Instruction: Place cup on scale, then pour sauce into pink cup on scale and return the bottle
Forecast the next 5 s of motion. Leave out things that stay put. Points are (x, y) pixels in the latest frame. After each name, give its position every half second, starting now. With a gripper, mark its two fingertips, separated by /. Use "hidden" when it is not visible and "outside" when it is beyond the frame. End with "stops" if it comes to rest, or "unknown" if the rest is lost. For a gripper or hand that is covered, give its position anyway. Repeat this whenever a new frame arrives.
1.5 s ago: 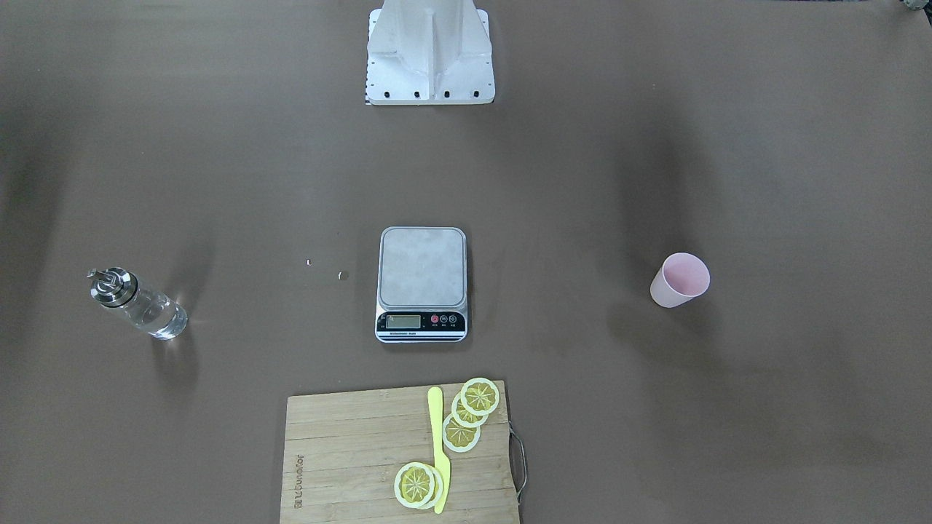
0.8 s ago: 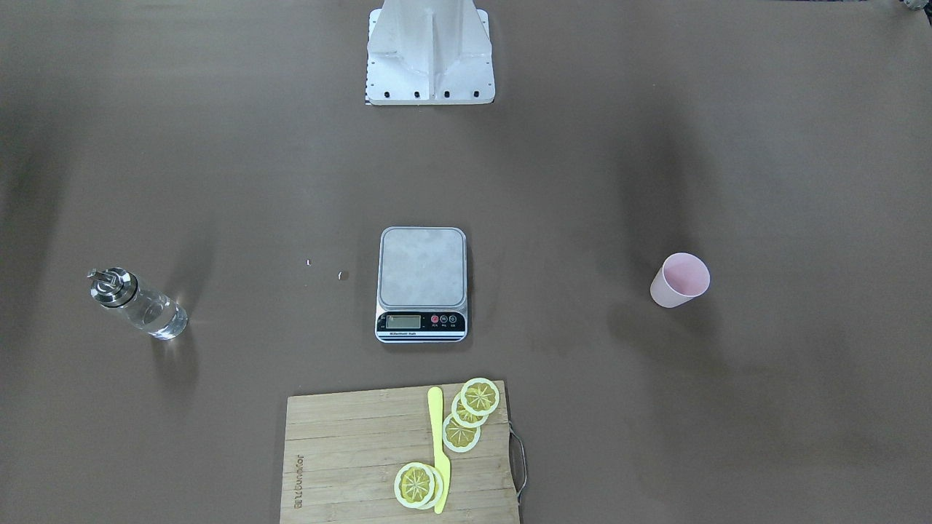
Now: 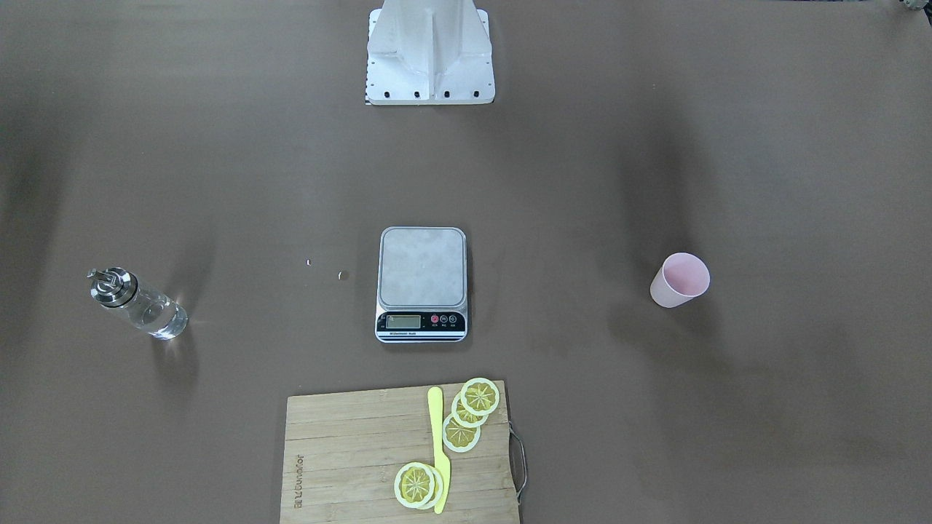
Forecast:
robot's left gripper: outside outside outside outside outside outside outside outside outside (862, 215)/(813, 225) (773, 239)/(725, 252)

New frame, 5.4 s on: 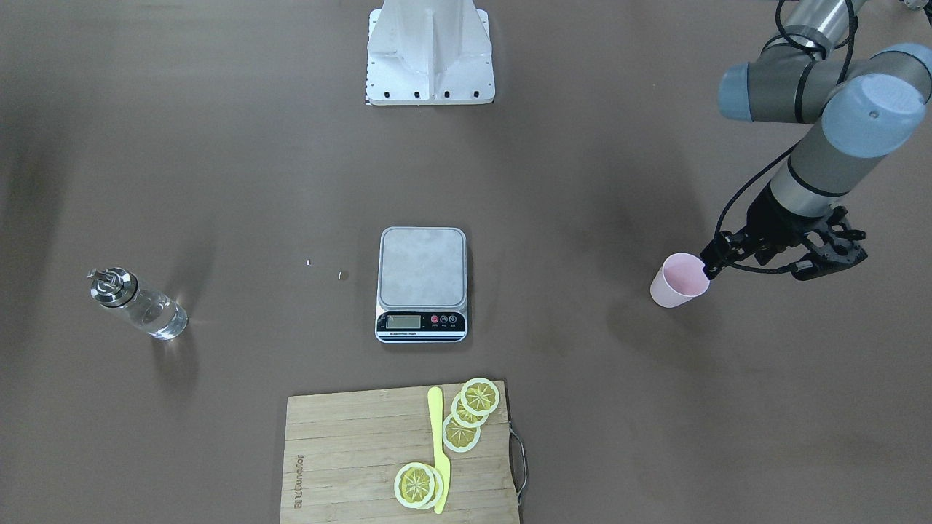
pink plastic cup: (680, 279) (680, 279) (680, 279) (680, 279) (679, 271) (667, 263) (559, 260) (478, 257) (430, 256) (421, 253) (422, 250)
robot's left gripper: (756, 260)/(708, 273) (742, 271)/(694, 283) (728, 269)/(681, 279) (712, 271)/(684, 277) (697, 272)/(696, 272) (695, 257)/(693, 258) (603, 249)/(602, 250) (476, 243)/(474, 244) (445, 246)/(443, 248) (442, 240)/(441, 241) (446, 238)/(433, 245)

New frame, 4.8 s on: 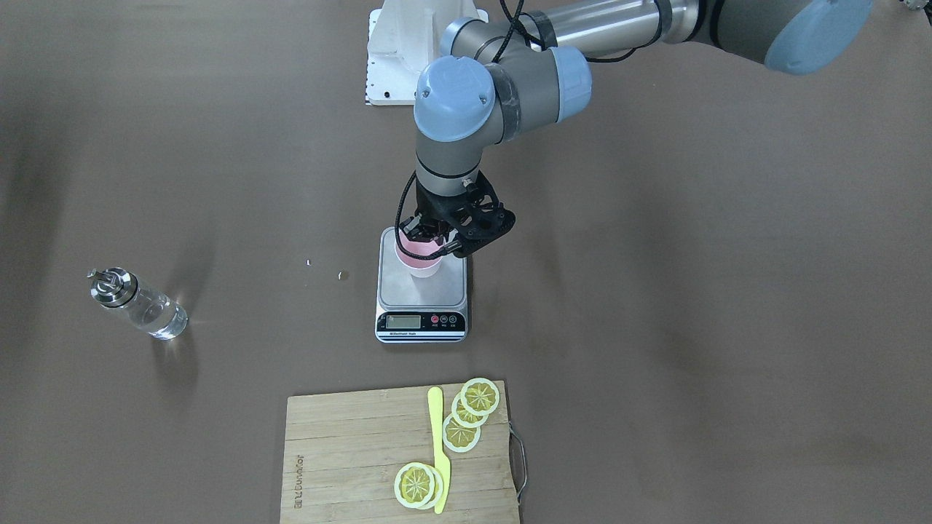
robot's left gripper: (441, 239)/(439, 240) (454, 233)/(423, 249) (471, 219)/(425, 242) (491, 211)/(444, 234) (536, 204)/(489, 226) (559, 204)/(513, 226) (588, 206)/(541, 226) (601, 208)/(554, 228) stops
robot's right gripper: outside outside outside outside outside outside (13, 146)/outside (72, 157)/(6, 167) (104, 168)/(40, 177) (139, 176)/(77, 184) (149, 206)/(92, 219)

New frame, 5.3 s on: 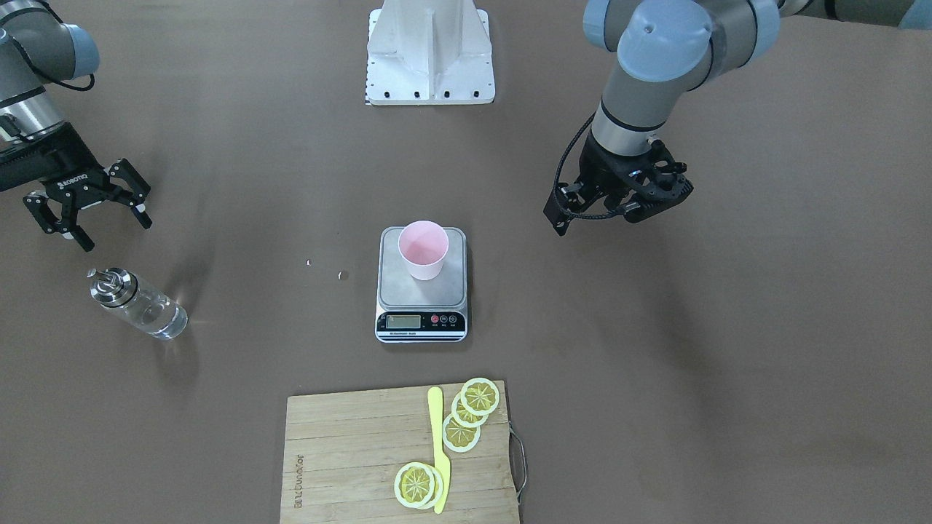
robot's left gripper: (607, 210)/(560, 230) (609, 212)/(562, 232) (614, 212)/(568, 232) (619, 214)/(571, 233) (622, 216)/(574, 234) (626, 217)/(578, 236) stops
robot's right gripper: (148, 226)/(94, 246) (153, 243)/(97, 263) (155, 250)/(97, 267) (164, 260)/(106, 277) (169, 273)/(110, 289) (174, 281)/(115, 297) (171, 293)/(112, 309) (178, 300)/(118, 318) (184, 307)/(124, 325) (179, 312)/(124, 328) (170, 313)/(127, 326)

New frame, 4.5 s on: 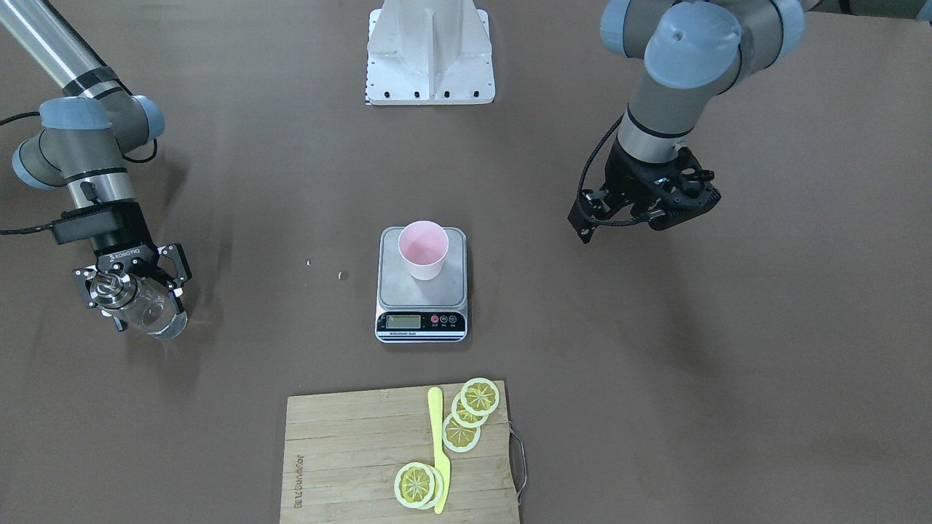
clear glass bottle with metal spout: (141, 304) (125, 309) (109, 313) (100, 316) (110, 316) (119, 316) (162, 287) (211, 253) (246, 229) (258, 224) (270, 219)
robot's left gripper: (633, 219)/(584, 238) (634, 219)/(585, 238) (634, 219)/(585, 238) (635, 219)/(586, 238) (641, 222)/(592, 242) (651, 227)/(602, 247) (679, 233)/(631, 254) (713, 240)/(663, 262) (726, 244)/(677, 266) stops
robot's right gripper: (180, 312)/(124, 328) (170, 313)/(127, 327) (157, 317)/(115, 333) (127, 340)/(82, 358) (132, 352)/(77, 371) (151, 339)/(90, 354) (205, 296)/(149, 303) (241, 265)/(194, 263) (261, 247)/(222, 241) (268, 240)/(236, 229) (273, 238)/(246, 224)

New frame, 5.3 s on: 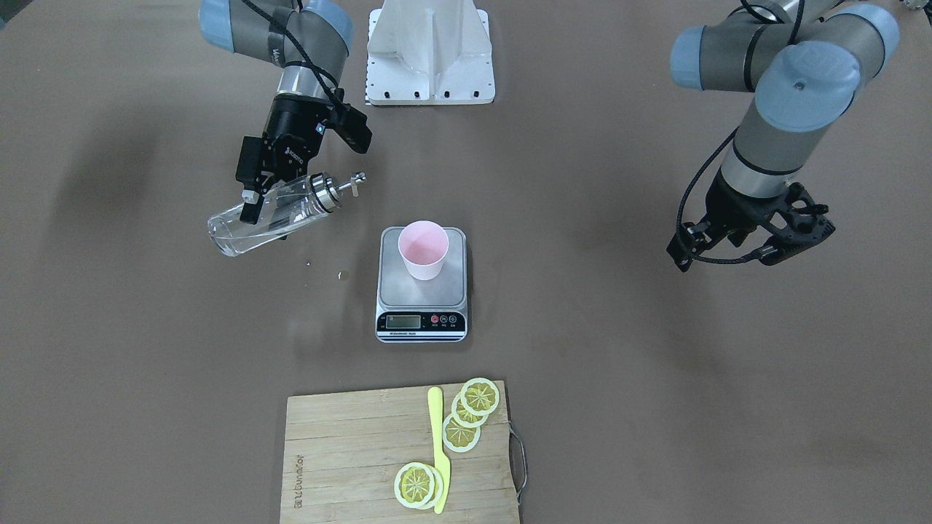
clear glass bottle with metal spout: (277, 215) (293, 231) (309, 247) (311, 254) (313, 260) (315, 259) (317, 256) (319, 248) (322, 241) (307, 238) (264, 245)
robot's right gripper: (278, 243)/(254, 229) (293, 257)/(273, 245) (302, 267)/(285, 255) (306, 278)/(291, 266) (303, 280)/(290, 265) (303, 280)/(294, 260) (306, 281)/(298, 259) (313, 285)/(293, 268) (333, 273)/(301, 262) (326, 259)/(284, 254) (273, 270)/(224, 272)

